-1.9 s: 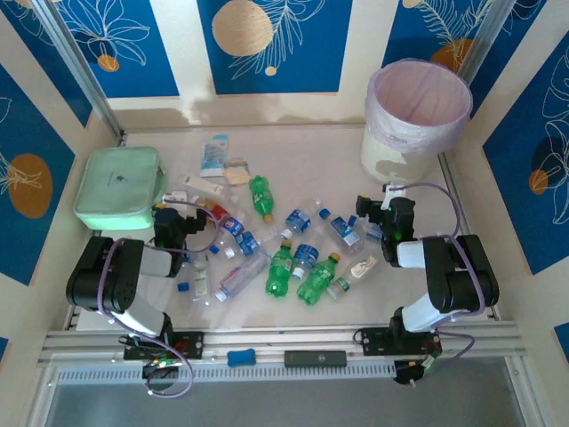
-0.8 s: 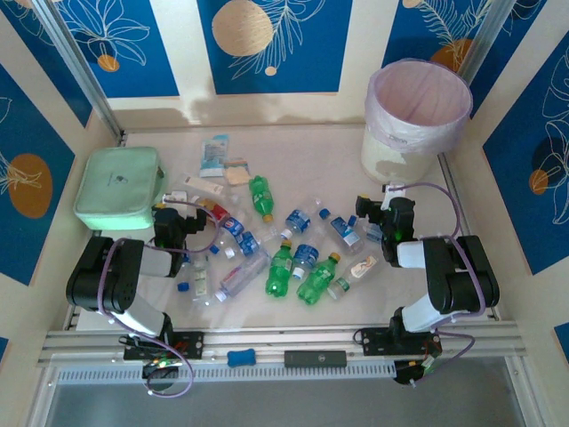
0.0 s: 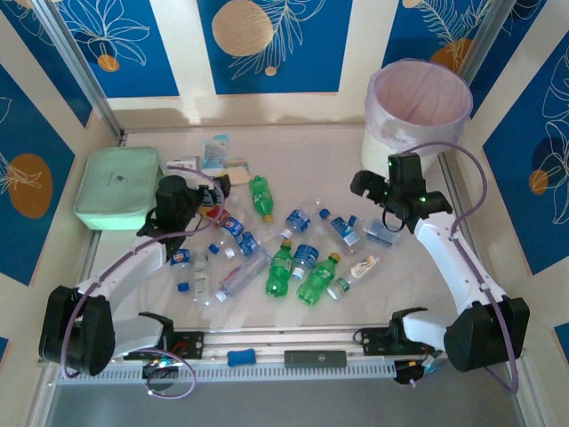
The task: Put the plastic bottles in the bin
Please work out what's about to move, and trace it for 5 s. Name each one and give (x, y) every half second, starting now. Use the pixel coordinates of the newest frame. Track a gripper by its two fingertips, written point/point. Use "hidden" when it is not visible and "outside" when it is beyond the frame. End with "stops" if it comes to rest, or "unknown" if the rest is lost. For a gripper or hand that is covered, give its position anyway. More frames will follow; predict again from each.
clear bottle with beige label: (354, 275) (354, 275) (353, 274) (353, 274) (360, 232) (382, 133) hidden hidden hidden hidden hidden
robot's left gripper: (192, 174)/(223, 175) (225, 196)/(251, 194) (226, 192)/(253, 189) (224, 193)/(251, 188) (213, 193)/(240, 186) (210, 195)/(236, 187) (201, 190)/(229, 184) (192, 192)/(222, 186) (184, 201)/(215, 196) (165, 223)/(196, 212) (160, 258)/(191, 246)
robot's right gripper: (360, 183)/(389, 195) (355, 249)/(381, 267) (351, 262)/(371, 285) (352, 262)/(365, 277) (355, 221)/(370, 233) (373, 122)/(390, 131) (420, 56)/(435, 67) (407, 85)/(421, 96) (403, 69)/(427, 85) (313, 137)/(339, 144) (277, 178)/(304, 185)

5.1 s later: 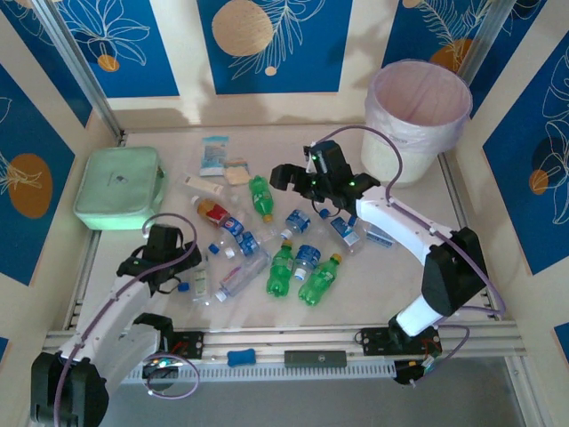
Pepsi bottle with blue cap: (181, 261) (184, 259) (181, 252) (184, 223) (233, 187) (260, 188) (274, 185) (321, 151) (368, 117) (419, 64) (413, 95)
robot's left gripper: (162, 264)/(190, 252) (169, 267)/(189, 257) (173, 264)/(188, 257) (180, 228)/(194, 223) (235, 186)/(245, 187) (260, 191)/(269, 194) (263, 194)/(272, 197) (244, 186)/(267, 189) (225, 191)/(251, 187) (226, 192)/(253, 189) (226, 194)/(253, 192)
robot's right gripper: (275, 179)/(302, 186) (276, 179)/(302, 187) (277, 179)/(304, 186) (275, 174)/(300, 182) (262, 169)/(284, 173) (259, 169)/(276, 173) (261, 172)/(273, 175) (291, 163)/(304, 167) (374, 97)/(389, 104) (419, 47)/(440, 51) (411, 83)/(431, 87)

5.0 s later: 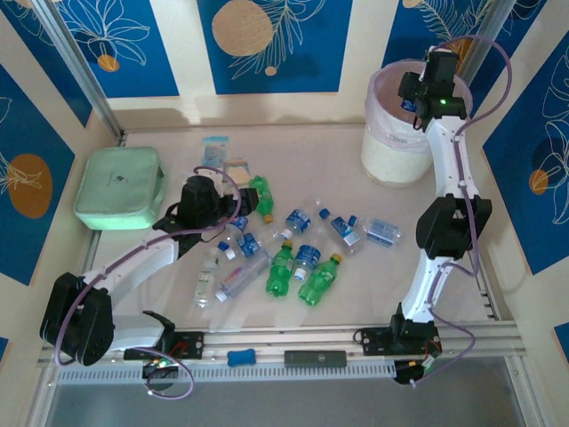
clear bottle with blue cap and blue-white label: (342, 232) (342, 232) (342, 232) (342, 232) (342, 232) (342, 232) (341, 231) (340, 230) (337, 205) (340, 160) (399, 93)
green bottle with yellow cap: (320, 280) (320, 280) (320, 280) (325, 283) (330, 287) (336, 291) (349, 300) (359, 305) stops
robot's left gripper: (226, 194)/(253, 192) (224, 193)/(252, 192) (234, 194)/(260, 193) (234, 193)/(260, 190) (226, 194)/(250, 186) (220, 198)/(245, 188) (221, 198)/(245, 188) (221, 197)/(245, 187) (222, 196)/(246, 186) (234, 202)/(257, 195) (238, 206)/(262, 201)
robot's right gripper: (411, 83)/(431, 87) (402, 71)/(431, 79) (329, 148)/(359, 147) (323, 209)/(351, 209) (326, 230)/(352, 227) (330, 230)/(353, 225) (329, 231)/(350, 227) (331, 231)/(346, 228) (328, 204)/(341, 203) (336, 154)/(345, 158) (395, 84)/(404, 92)

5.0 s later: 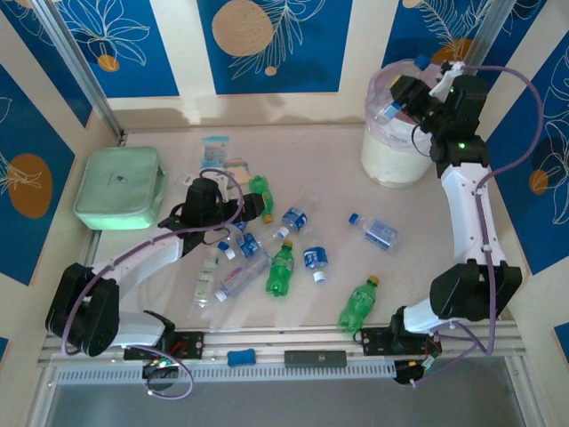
clear bottle with blue cap and blue-white label: (399, 93) (421, 78) (410, 97) hidden hidden hidden hidden hidden hidden hidden hidden
green bottle with yellow cap: (358, 305) (354, 302) (354, 302) (354, 303) (355, 304) (356, 304) (356, 304) (346, 284) (335, 258) (332, 222) (367, 147)
robot's left gripper: (238, 206)/(262, 201) (242, 202)/(267, 200) (237, 200)/(263, 200) (236, 200)/(262, 199) (238, 200)/(264, 199) (241, 200)/(266, 199) (242, 202)/(267, 201) (242, 202)/(267, 201) (241, 202)/(266, 201) (233, 202)/(259, 200) (225, 199)/(252, 196)
robot's right gripper: (397, 83)/(406, 91) (421, 68)/(433, 76) (408, 82)/(423, 91) (404, 65)/(428, 78) (339, 128)/(367, 134) (340, 225)/(367, 236) (353, 279)/(381, 294) (347, 292)/(368, 309) (344, 284)/(359, 296) (315, 214)/(329, 222) (331, 130)/(347, 134)

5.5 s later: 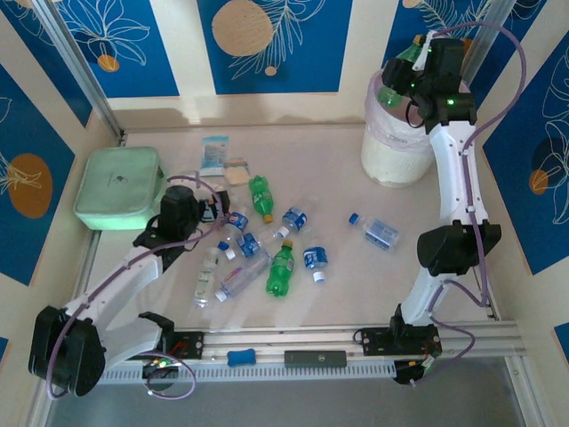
green bottle with yellow cap: (401, 72) (409, 90) (405, 109) hidden hidden hidden hidden hidden hidden hidden hidden
clear bottle with pale label: (206, 278) (206, 278) (206, 278) (206, 278) (206, 278) (206, 278) (207, 278) (206, 274) (217, 239) (243, 202) (261, 193)
robot's left gripper: (189, 196)/(221, 193) (166, 196)/(198, 189) (169, 198)/(201, 191) (180, 205)/(210, 198) (190, 232)/(218, 225) (194, 272)/(225, 267) (194, 282)/(221, 279) (200, 286)/(215, 285) (211, 247)/(224, 246) (244, 200)/(256, 201) (261, 197)/(272, 200)
robot's right gripper: (391, 70)/(409, 76) (401, 83)/(418, 89) (394, 94)/(419, 103) (361, 86)/(396, 92) (278, 145)/(310, 139) (277, 166)/(307, 162) (283, 161)/(314, 159) (285, 162)/(316, 161) (282, 162)/(309, 164) (269, 166)/(288, 167) (259, 169)/(270, 168)

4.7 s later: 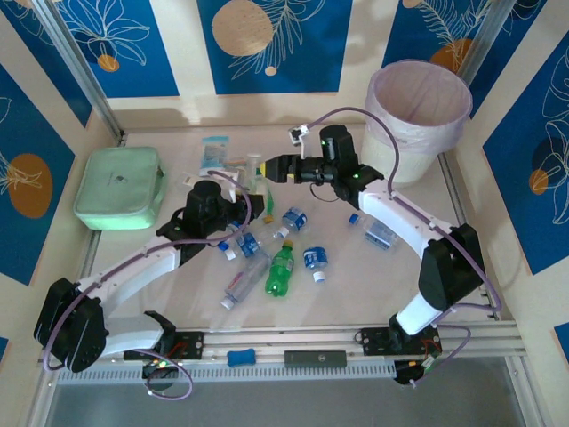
clear bottle with pale label: (255, 191) (264, 194) (276, 190) (315, 157) (373, 103) hidden hidden hidden hidden hidden hidden
robot's left gripper: (251, 195)/(263, 197) (265, 200)/(274, 203) (257, 196)/(279, 203) (200, 206)/(230, 198) (197, 217)/(225, 208) (198, 217)/(226, 208) (199, 217)/(227, 208) (199, 217)/(227, 208) (201, 214)/(229, 205) (216, 205)/(244, 200) (219, 207)/(246, 201)
robot's right gripper: (263, 167)/(277, 166) (258, 169)/(268, 168) (262, 168)/(269, 167) (306, 137)/(316, 137) (389, 66)/(401, 69) (422, 58)/(436, 62) (410, 82)/(423, 86) (401, 88)/(420, 93) (393, 82)/(418, 90) (340, 169)/(364, 175) (361, 193)/(391, 205)

